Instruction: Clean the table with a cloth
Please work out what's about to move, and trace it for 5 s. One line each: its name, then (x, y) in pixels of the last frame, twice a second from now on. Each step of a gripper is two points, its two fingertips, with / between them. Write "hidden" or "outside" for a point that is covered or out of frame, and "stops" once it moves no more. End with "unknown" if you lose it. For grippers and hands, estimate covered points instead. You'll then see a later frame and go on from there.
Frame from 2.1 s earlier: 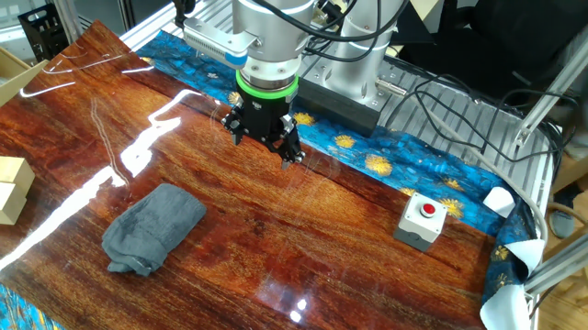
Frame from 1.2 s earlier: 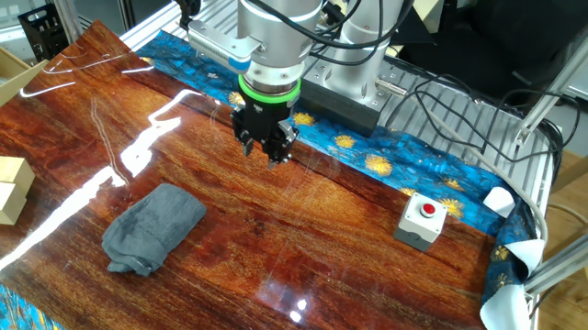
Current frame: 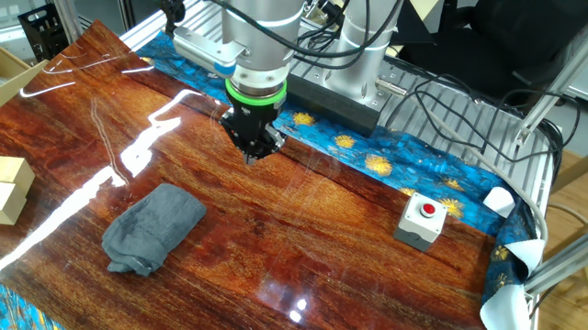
gripper: (251, 161)/(251, 161) (241, 165)/(241, 165) (241, 170)/(232, 164) (235, 178)/(218, 167) (224, 187)/(208, 176) (220, 191)/(197, 175) (212, 196)/(187, 181) (202, 201)/(178, 186) (199, 208)/(174, 193) (201, 204)/(172, 191) (189, 199)/(186, 198)

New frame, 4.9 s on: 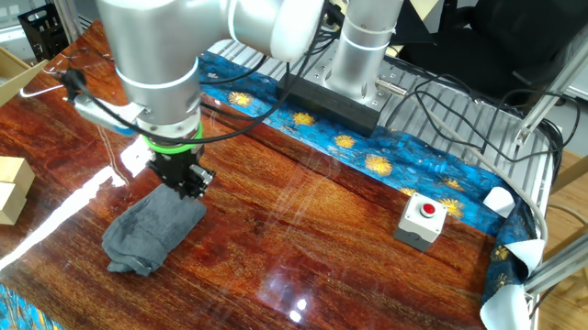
gripper: (192, 200)/(184, 196) (188, 199)/(188, 199) (187, 199)/(187, 199) (187, 198)/(187, 198) (185, 208)/(176, 201) (187, 218)/(164, 201) (188, 230)/(152, 204) (181, 239)/(143, 212) (181, 242)/(144, 216) (180, 241)/(146, 220) (171, 237)/(156, 228)

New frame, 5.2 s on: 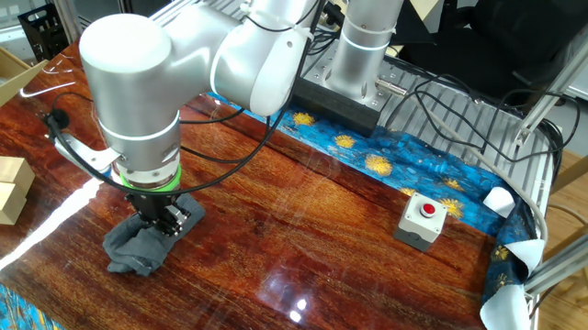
gray cloth: (153, 231) (153, 231) (156, 233) (164, 237) (186, 245) (209, 252) (232, 256) (244, 258) (246, 258) (247, 247) (239, 224)
gripper: (168, 236)/(159, 230) (167, 235)/(160, 230) (171, 237)/(164, 232) (182, 242)/(175, 236) (204, 250)/(197, 244) (229, 258)/(222, 252) (249, 260)/(242, 254) (260, 261)/(253, 255) (261, 261)/(254, 255) (264, 248)/(256, 241) (250, 222)/(243, 216)

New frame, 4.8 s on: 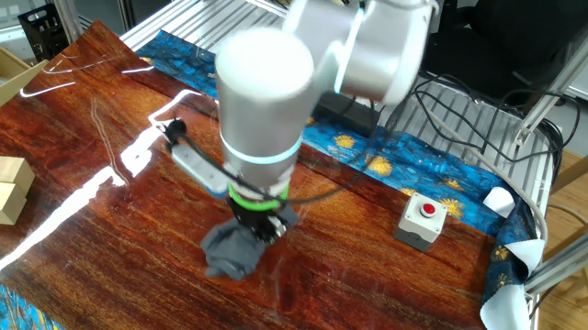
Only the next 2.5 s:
gray cloth: (247, 236) (230, 211) (225, 201) stops
gripper: (259, 237)/(252, 230) (243, 214)/(236, 209) (237, 199)/(229, 194) stops

